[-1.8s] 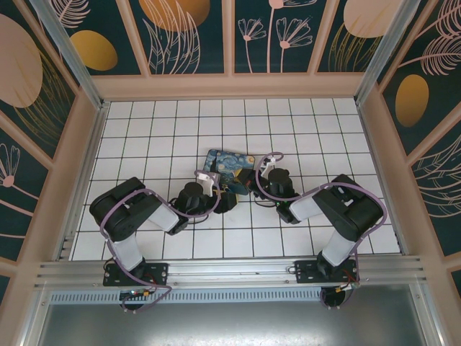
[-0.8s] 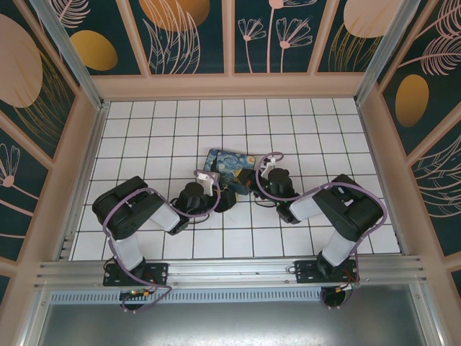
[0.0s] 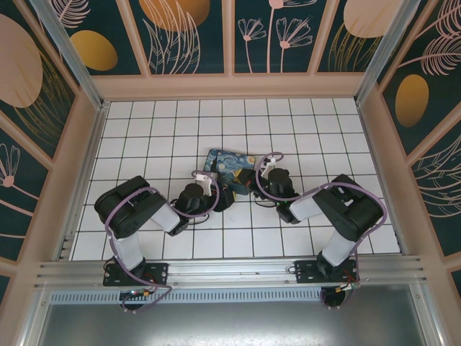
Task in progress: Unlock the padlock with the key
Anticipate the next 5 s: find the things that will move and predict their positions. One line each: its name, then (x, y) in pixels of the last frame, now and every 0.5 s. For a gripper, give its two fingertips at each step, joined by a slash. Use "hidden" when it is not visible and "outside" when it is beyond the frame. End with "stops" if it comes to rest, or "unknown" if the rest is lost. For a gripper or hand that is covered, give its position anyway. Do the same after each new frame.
small silver key: (235, 180) (235, 180) (236, 180) (241, 197) (245, 210) (241, 206) (238, 202) (238, 201) (239, 199) stops
robot's right gripper: (237, 172)/(237, 173) (237, 173)/(237, 173) (238, 173)/(238, 173) (240, 182)/(240, 182) (246, 205)/(246, 205) (242, 199)/(242, 199) (241, 197)/(241, 197) (240, 194)/(240, 194) stops

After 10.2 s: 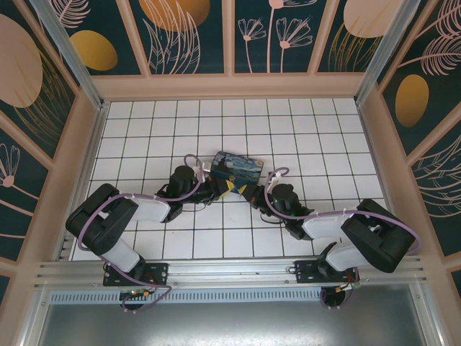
robot's right gripper: (242, 188)/(242, 188) (241, 187)/(241, 188) (241, 187)/(241, 187) (241, 184)/(241, 184) (238, 179)/(238, 179) (239, 180)/(239, 180) (233, 185)/(233, 185) (234, 183)/(234, 183) (240, 179)/(240, 179) (243, 184)/(243, 184) (240, 186)/(240, 187)

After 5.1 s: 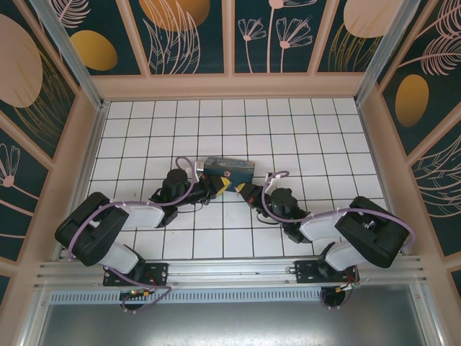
blue Starry Night tin box: (229, 174) (229, 174) (229, 174) (228, 173) (226, 173) (225, 173) (225, 173) (224, 173) (221, 171) (219, 171) (218, 170)
small silver key: (236, 192) (236, 190) (235, 190) (234, 189) (233, 188) (233, 187) (234, 186) (233, 184) (231, 182) stops
small padlock: (228, 180) (228, 180) (227, 180) (226, 179) (225, 178) (225, 177) (224, 176) (223, 175) (221, 173) (219, 171) (218, 171)
robot's left gripper: (228, 184)/(228, 183) (228, 184)/(228, 183) (228, 184)/(228, 183) (227, 183)/(227, 182) (226, 181)/(226, 181) (226, 180)/(226, 179) (226, 180)/(226, 179) (223, 177)/(223, 176) stops
robot's right gripper: (239, 186)/(240, 186) (240, 185)/(240, 185) (238, 184)/(238, 184) (237, 183)/(237, 183) (234, 182)/(234, 182) (236, 180)/(236, 180) (236, 179)/(236, 179) (232, 176)/(232, 176) stops

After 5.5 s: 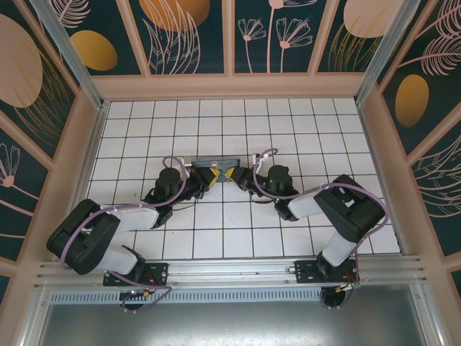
blue Starry Night tin box: (216, 169) (213, 167) (212, 169) (212, 169) (212, 170) (211, 171) (211, 171) (210, 171) (209, 170) (208, 169) (205, 169)
small silver key: (227, 179) (223, 177) (222, 177) (222, 177) (222, 179) (221, 181) (221, 182) (221, 182) (220, 180) (219, 178) (217, 177)
small padlock: (216, 170) (213, 169) (213, 169) (213, 169) (212, 170) (212, 171) (211, 172) (211, 172) (210, 171) stops
robot's right gripper: (228, 171)/(228, 171) (225, 169)/(225, 169) (222, 172)/(222, 172) (223, 171)/(223, 171) (224, 171)/(224, 171) (222, 173)/(222, 173) (221, 176)/(221, 176) (219, 174)/(219, 174) (219, 173)/(219, 173) (219, 172)/(219, 172) (216, 171)/(216, 171)

